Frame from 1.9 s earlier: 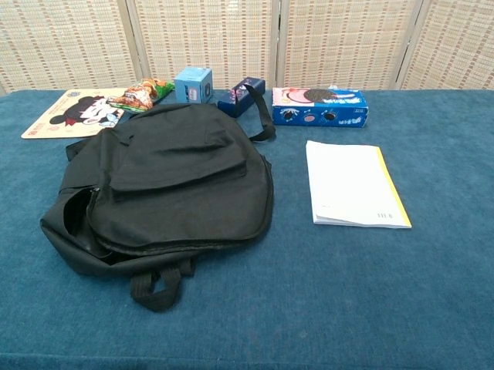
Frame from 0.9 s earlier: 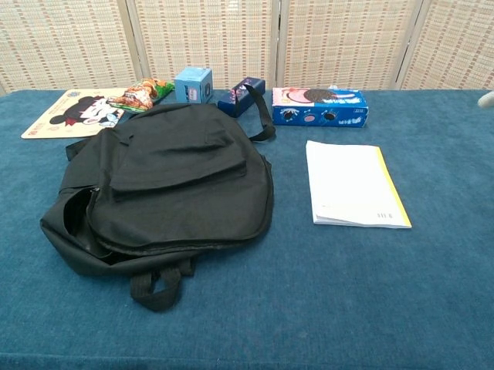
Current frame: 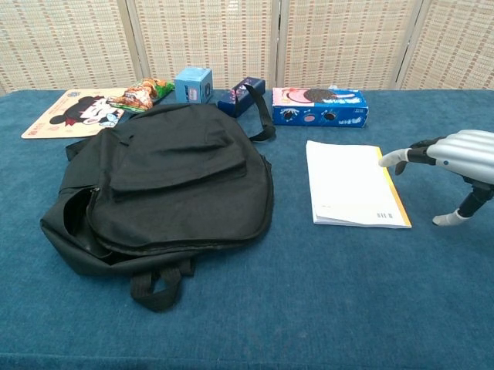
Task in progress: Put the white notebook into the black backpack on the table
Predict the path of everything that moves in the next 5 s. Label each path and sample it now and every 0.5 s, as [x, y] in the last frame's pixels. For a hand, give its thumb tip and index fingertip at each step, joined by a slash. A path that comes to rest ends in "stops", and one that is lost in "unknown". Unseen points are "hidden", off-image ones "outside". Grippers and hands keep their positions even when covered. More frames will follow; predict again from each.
white notebook with yellow spine: [354, 183] [354, 183] [352, 182] [348, 181] [337, 176] [321, 162] [313, 151] [310, 146] [310, 143] [318, 130] [352, 90]
right robot hand: [435, 221]/[381, 163] [418, 223]/[364, 169] [408, 224]/[354, 172] [401, 224]/[345, 173] [381, 218]/[334, 176] [353, 189]/[319, 163] [336, 167]/[314, 150] [328, 160]/[316, 146] [328, 155]/[326, 148] [343, 122]/[341, 113] [386, 66]/[383, 52]

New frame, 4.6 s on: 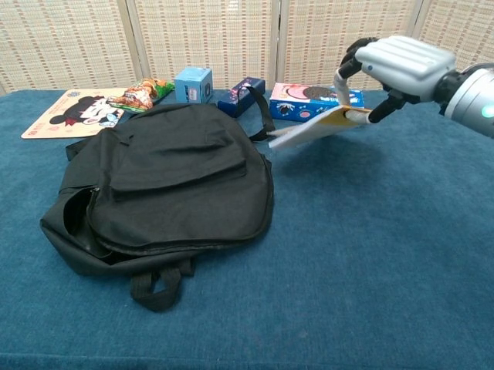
white notebook with yellow spine: [320, 127] [360, 80] [395, 50] [410, 48] [410, 51] [416, 51] [409, 42] [357, 33] [235, 52] [132, 104] [118, 164]
black backpack: [162, 193] [162, 193] [162, 193] [162, 193] [162, 193] [162, 192] [162, 187] [161, 176] [160, 164] [158, 162] [157, 158]
left robot hand: outside outside [82, 179]/[139, 120] [101, 224]/[164, 165] [105, 243]/[165, 184] [133, 220]/[170, 175] [146, 164]/[158, 140] [143, 114]/[148, 96] [134, 92]/[138, 76] [125, 89]/[127, 74] [118, 89]/[119, 74]
right robot hand: [347, 114]/[345, 105] [396, 54]/[392, 39] [439, 12]/[433, 0] [457, 7]/[450, 0] [459, 12]/[451, 0] [466, 11]/[458, 0] [459, 5]/[451, 0] [411, 0]/[400, 0] [296, 8]/[280, 0] [186, 51]/[173, 32] [163, 123]/[158, 109]

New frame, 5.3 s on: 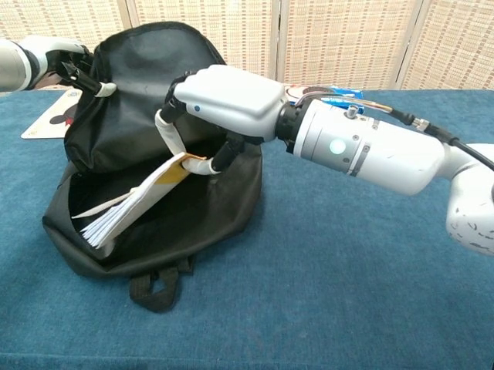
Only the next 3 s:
white notebook with yellow spine: [137, 197] [149, 194] [154, 191] [161, 189] [166, 192] hidden hidden
black backpack: [156, 156] [156, 156] [155, 155] [154, 155] [157, 166] [160, 184] [161, 193]
left robot hand: [113, 88]/[114, 73] [112, 90]/[113, 75] [112, 91]/[112, 76] [105, 95]/[105, 78] [98, 105]/[99, 85] [63, 111]/[75, 98] outside
right robot hand: [184, 163]/[181, 153] [197, 172]/[194, 164] [200, 175]/[194, 165] [221, 178]/[191, 152] [268, 172]/[207, 110] [359, 166]/[298, 102] [455, 147]/[424, 86]

